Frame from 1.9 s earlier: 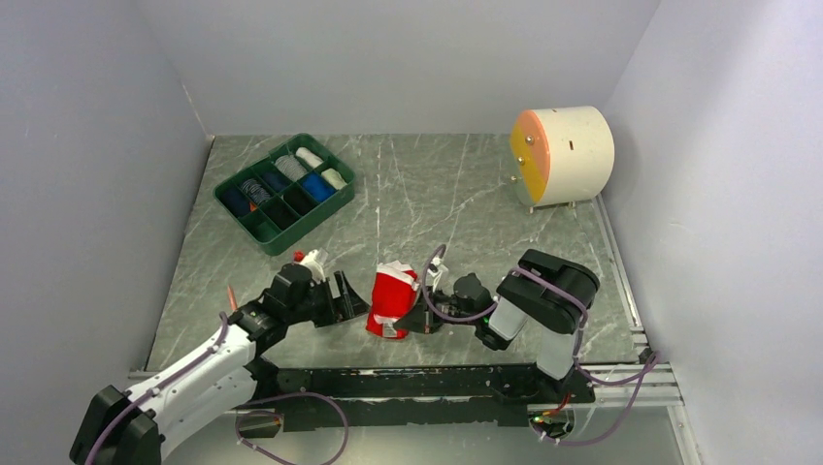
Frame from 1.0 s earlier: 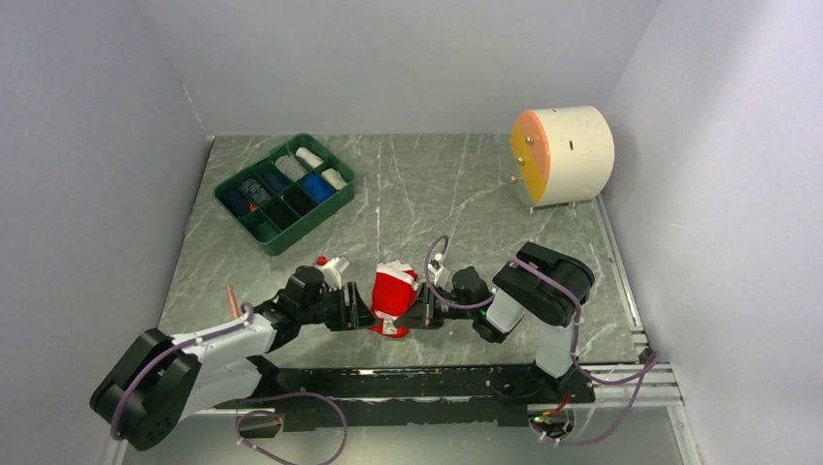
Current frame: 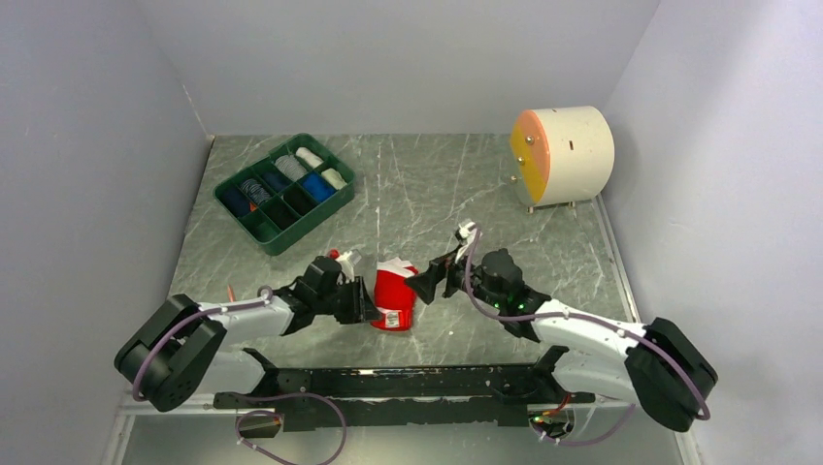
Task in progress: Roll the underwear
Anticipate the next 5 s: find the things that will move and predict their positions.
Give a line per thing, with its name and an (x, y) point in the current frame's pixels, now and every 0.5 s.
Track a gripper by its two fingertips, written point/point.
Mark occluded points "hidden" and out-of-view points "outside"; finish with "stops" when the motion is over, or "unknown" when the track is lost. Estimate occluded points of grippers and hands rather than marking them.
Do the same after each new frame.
robot's left gripper: (376, 318)/(381, 317) (377, 318)/(382, 317) (377, 318)/(381, 317) (377, 317)/(381, 317) (375, 317)/(381, 316) (359, 316)/(379, 307) (360, 323)/(374, 307) (367, 318)/(368, 317) (363, 316)/(364, 316) stops
robot's right gripper: (405, 280)/(428, 263) (398, 327)/(402, 300) (396, 332)/(394, 315) (399, 326)/(398, 310) (398, 314)/(398, 311) (394, 321)/(395, 317) (388, 324)/(389, 321) (384, 330)/(386, 324) (385, 337)/(388, 312) (375, 331)/(375, 319) (379, 328)/(379, 325)

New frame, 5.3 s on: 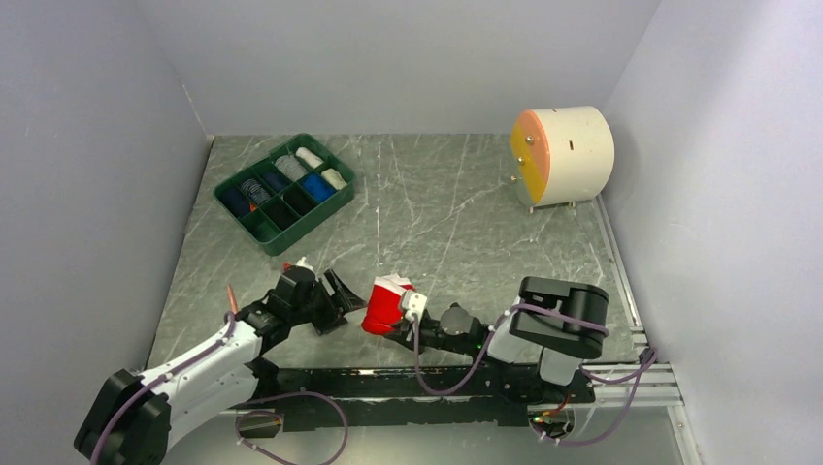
robot's left gripper: (347, 318)/(365, 303) (347, 313)/(366, 301) (351, 313)/(369, 304) (358, 321)/(375, 315) (361, 315)/(378, 306) (369, 308)/(380, 303) (370, 308)/(380, 303) (370, 308)/(380, 304) (370, 308)/(381, 303) (370, 308)/(384, 301) (361, 309)/(380, 295)
robot's right gripper: (384, 332)/(385, 330) (379, 326)/(381, 324) (385, 323)/(386, 323) (388, 320)/(389, 320) (390, 320)/(391, 321) (391, 318)/(397, 320) (401, 310)/(417, 303) (382, 328)/(396, 307) (386, 325)/(397, 308) (388, 314)/(393, 310) (385, 311)/(389, 308)

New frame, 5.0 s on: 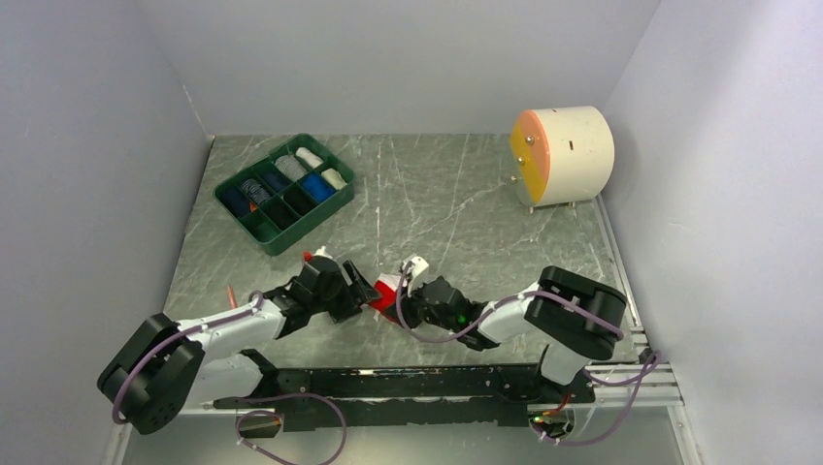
red underwear with white trim: (391, 298) (387, 302) (383, 306) (383, 306) (384, 306) (380, 308) (378, 310) (378, 310) (378, 310) hidden hidden
robot's left gripper: (361, 309)/(380, 295) (371, 304)/(374, 302) (371, 305)/(374, 303) (372, 306)/(375, 304) (371, 306)/(374, 304) (349, 310)/(368, 297) (348, 316)/(365, 304) (361, 306)/(373, 296) stops
robot's right gripper: (385, 311)/(389, 308) (378, 320)/(383, 315) (379, 334)/(391, 315) (372, 323)/(385, 300) (381, 320)/(383, 315) (372, 323)/(376, 320) (374, 320)/(376, 319) (374, 320)/(376, 319) (371, 319)/(385, 313) (377, 319)/(393, 303) (366, 324)/(381, 307)

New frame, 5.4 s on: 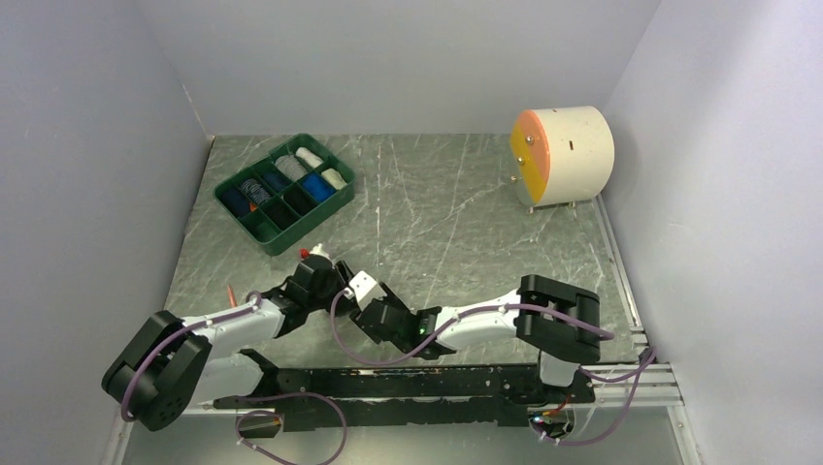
red underwear with white trim: hidden (374, 302) (376, 302) (379, 302) (381, 302) (376, 295) (358, 275) (320, 238) (283, 230) (258, 224) (261, 227)
robot's left gripper: (359, 302)/(372, 294) (357, 303)/(376, 291) (365, 306)/(382, 292) (372, 304)/(387, 292) (381, 301)/(388, 297) (381, 298)/(387, 296) (359, 272)/(366, 270) (308, 219)/(314, 216) (264, 212)/(269, 207) (254, 221)/(259, 216) (260, 226)/(265, 221)
robot's right gripper: (370, 320)/(384, 305) (376, 311)/(383, 305) (373, 306)/(380, 303) (377, 305)/(382, 303) (379, 306)/(386, 305) (398, 311)/(412, 307) (424, 303)/(441, 300) (425, 310)/(442, 307) stops

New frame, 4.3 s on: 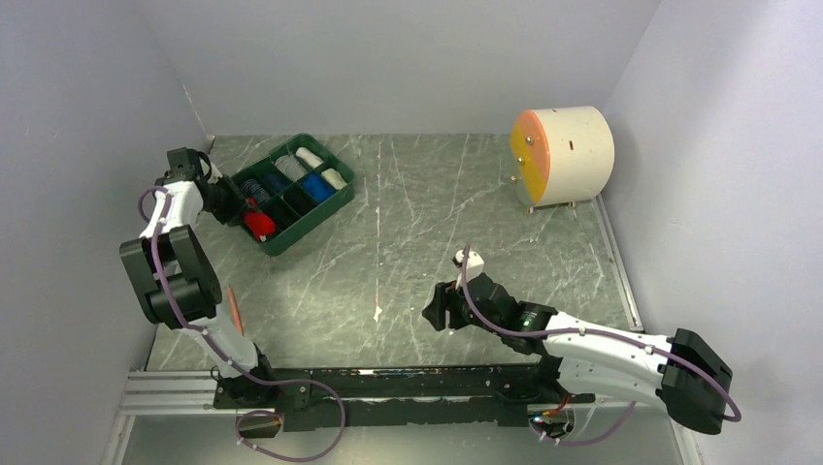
red underwear with white trim: (257, 224) (261, 226) (260, 229) (261, 230) (260, 232) (293, 235) (305, 236) stops
green divided organizer tray: (284, 193) (284, 193) (283, 195) (283, 195) (287, 199) (317, 199) (329, 200) stops
robot's left gripper: (255, 218)/(260, 213) (260, 225)/(265, 220) (260, 229)/(266, 225) (262, 233)/(268, 229) (263, 234)/(270, 230) (305, 236)/(312, 235) (306, 239)/(313, 237) (297, 238)/(314, 231) (295, 235)/(308, 230) (300, 237)/(301, 237) (293, 229)/(307, 224)

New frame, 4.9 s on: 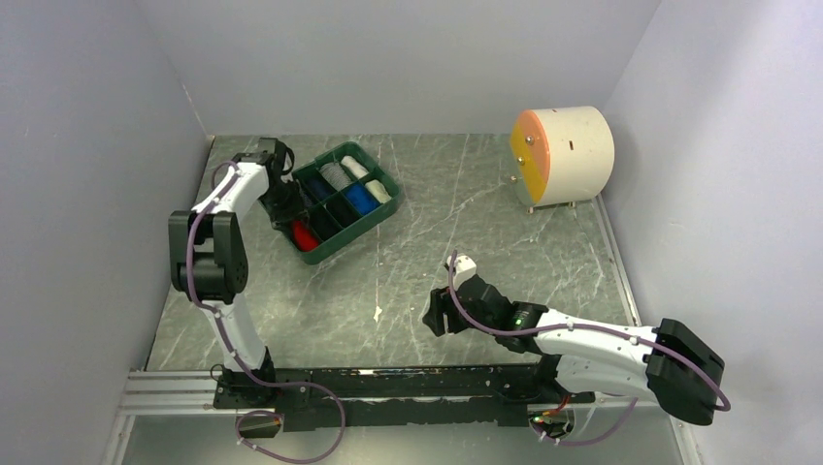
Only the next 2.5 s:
robot's left gripper: (294, 232)/(308, 227) (297, 231)/(301, 230) (294, 224)/(307, 219) (297, 205)/(328, 199) (311, 196)/(350, 205) (281, 197)/(324, 204)
robot's right gripper: (424, 318)/(444, 310) (425, 320)/(444, 311) (424, 314)/(444, 305) (422, 277)/(455, 267) (422, 217)/(463, 207) (439, 198)/(480, 191)

